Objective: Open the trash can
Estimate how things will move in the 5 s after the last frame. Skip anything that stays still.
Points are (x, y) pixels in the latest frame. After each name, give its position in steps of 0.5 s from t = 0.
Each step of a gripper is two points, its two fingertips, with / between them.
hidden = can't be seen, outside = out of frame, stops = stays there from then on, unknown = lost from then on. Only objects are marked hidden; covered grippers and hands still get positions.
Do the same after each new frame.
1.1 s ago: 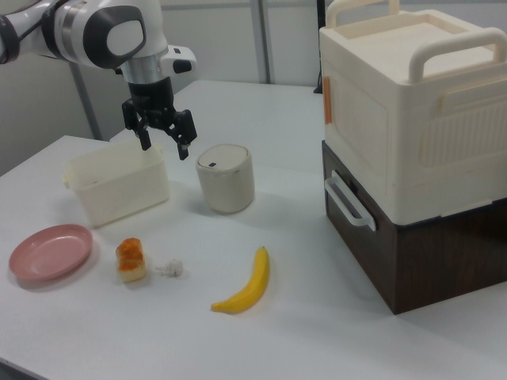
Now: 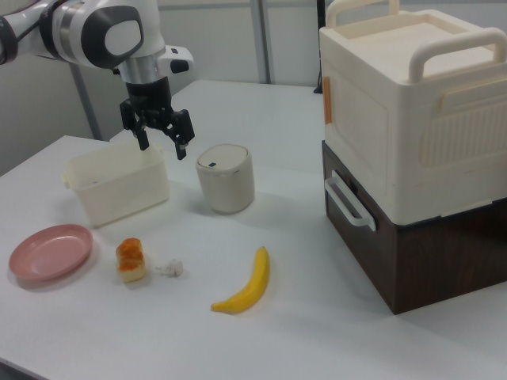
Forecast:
gripper: (184, 158)/(150, 150) (184, 158)/(150, 150) (185, 159)/(151, 151) (185, 159)/(151, 151) (186, 161)/(152, 153) (180, 164)/(161, 160) (180, 173)/(180, 173) (211, 170)/(211, 170) (229, 167)/(229, 167) (231, 155)/(231, 155) (227, 164)/(226, 163)

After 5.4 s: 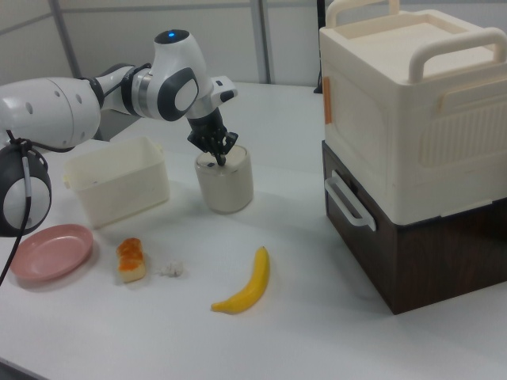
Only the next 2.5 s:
small white trash can: (225, 178) (225, 169) stops
gripper: (226, 163)/(225, 163) (218, 137)/(217, 137) (204, 156)/(199, 156) (204, 156)/(171, 151) (198, 152)/(165, 146) (200, 151)/(167, 144)

